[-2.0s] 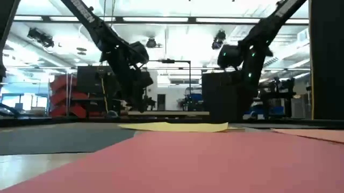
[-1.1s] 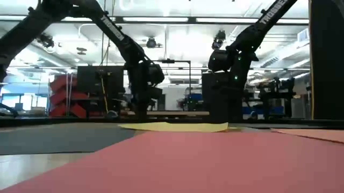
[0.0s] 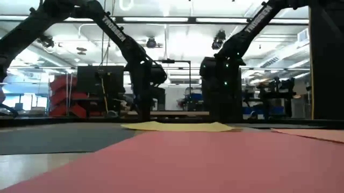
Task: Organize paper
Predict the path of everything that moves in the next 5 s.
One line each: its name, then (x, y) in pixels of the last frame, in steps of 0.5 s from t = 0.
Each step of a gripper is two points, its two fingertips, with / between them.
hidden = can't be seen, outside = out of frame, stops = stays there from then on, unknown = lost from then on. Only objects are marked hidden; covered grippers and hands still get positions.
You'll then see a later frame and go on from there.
yellow paper stack: (180, 127) (181, 127) (181, 127) (181, 127) (181, 127) (181, 127) (181, 127) (182, 127) (187, 126) (192, 126) (196, 126)
robot's left gripper: (148, 125)/(148, 125) (145, 123)/(145, 123) (151, 95)/(151, 95) (165, 97)/(165, 97) (166, 95)/(166, 95) (167, 92)/(167, 92) (167, 90)/(167, 90) (167, 91)/(167, 91) (166, 95)/(166, 95) (146, 111)/(146, 111) (146, 124)/(146, 124)
robot's right gripper: (220, 121)/(220, 121) (223, 108)/(223, 108) (213, 101)/(213, 101) (224, 114)/(224, 114) (222, 118)/(222, 118) (222, 135)/(222, 135) (215, 118)/(215, 118) (223, 130)/(223, 130) (230, 129)/(230, 129) (231, 116)/(231, 116) (238, 124)/(238, 124)

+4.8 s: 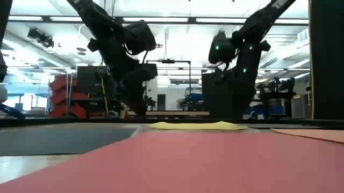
robot's left gripper: (144, 118)/(144, 118) (147, 125)/(147, 125) (143, 126)/(143, 126) (150, 123)/(150, 123) (150, 122)/(150, 122) (145, 126)/(145, 126) (148, 128)/(148, 128) (148, 129)/(148, 129) (144, 127)/(144, 127) (157, 105)/(157, 105) (149, 114)/(149, 114)
robot's right gripper: (235, 121)/(235, 121) (237, 124)/(237, 124) (235, 123)/(235, 123) (231, 124)/(231, 124) (233, 124)/(233, 124) (239, 127)/(239, 127) (241, 127)/(241, 127) (241, 127)/(241, 127) (241, 124)/(241, 124) (227, 103)/(227, 103) (235, 114)/(235, 114)

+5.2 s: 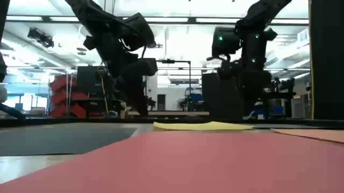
robot's left gripper: (146, 116)/(146, 116) (149, 120)/(149, 120) (147, 129)/(147, 129) (152, 126)/(152, 126) (151, 127)/(151, 127) (152, 127)/(152, 127) (151, 127)/(151, 127) (146, 124)/(146, 124) (151, 84)/(151, 84) stops
robot's right gripper: (244, 116)/(244, 116) (246, 125)/(246, 125) (248, 128)/(248, 128) (246, 127)/(246, 127) (249, 127)/(249, 127) (247, 129)/(247, 129) (247, 125)/(247, 125) (250, 123)/(250, 123) (213, 101)/(213, 101) (182, 119)/(182, 119) (169, 131)/(169, 131)

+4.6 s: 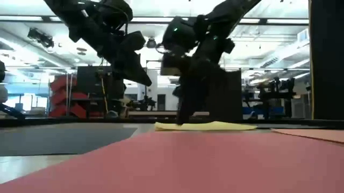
pink paper stack: (202, 164) (202, 164) (202, 164) (202, 164) (202, 164) (202, 163) (216, 162) (223, 161) (224, 160) stops
robot's left gripper: (151, 84)/(151, 84) (152, 84)/(152, 84) (151, 84)/(151, 84) (151, 84)/(151, 84) (143, 80)/(143, 80) (131, 71)/(131, 71) (130, 71)/(130, 71) (131, 72)/(131, 72) (126, 78)/(126, 78) (79, 94)/(79, 94) (28, 113)/(28, 113)
robot's right gripper: (177, 124)/(177, 124) (169, 130)/(169, 130) (171, 130)/(171, 130) (170, 102)/(170, 102) (194, 82)/(194, 82) (243, 163)/(243, 163) (261, 166)/(261, 166) (245, 154)/(245, 154) (228, 120)/(228, 120) (148, 82)/(148, 84) (148, 84)/(151, 90)

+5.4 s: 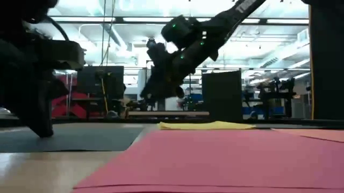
dark gray paper sheet: (66, 139) (73, 135) (78, 132) (89, 123) (77, 128) (87, 125) (71, 118) (64, 104) (72, 90) (123, 84) (148, 78)
robot's left gripper: (42, 144)/(42, 144) (59, 142)/(59, 142) (67, 141)/(67, 141) (67, 141)/(67, 141) (67, 141)/(67, 141) (69, 140)/(69, 140) (87, 77)/(87, 75) (82, 44)/(82, 34) (79, 46)/(78, 34) (83, 36)/(82, 24) (86, 66)/(86, 53)
robot's right gripper: (140, 95)/(145, 101) (138, 123)/(144, 125) (135, 124)/(140, 128) (129, 113)/(133, 122) (119, 103)/(123, 113) (122, 112)/(122, 112) (109, 93)/(109, 93) (101, 69)/(101, 69) (98, 48)/(98, 48) (138, 42)/(138, 42) (152, 49)/(152, 49)

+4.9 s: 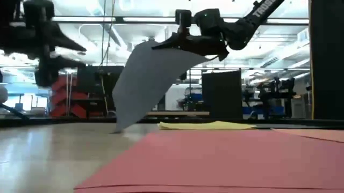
dark gray paper sheet: (148, 78) (144, 78) (145, 71) (149, 57) (153, 45) (157, 33) (159, 31) (155, 27) (157, 34) (171, 49) (183, 62)
robot's left gripper: (85, 63)/(85, 51) (91, 85)/(95, 75) (95, 88)/(100, 79) (103, 77)/(107, 67) (110, 54)/(111, 45) (112, 40)/(111, 31) (117, 45)/(117, 38) (121, 24)/(119, 16) (124, 8)/(123, 5) (134, 23)/(134, 23) (178, 18)/(178, 18)
robot's right gripper: (152, 48)/(152, 48) (151, 46)/(151, 46) (151, 39)/(151, 39) (151, 25)/(151, 25) (154, 12)/(154, 12) outside outside outside (160, 8)/(160, 8) (175, 31)/(175, 31) (203, 33)/(203, 33)

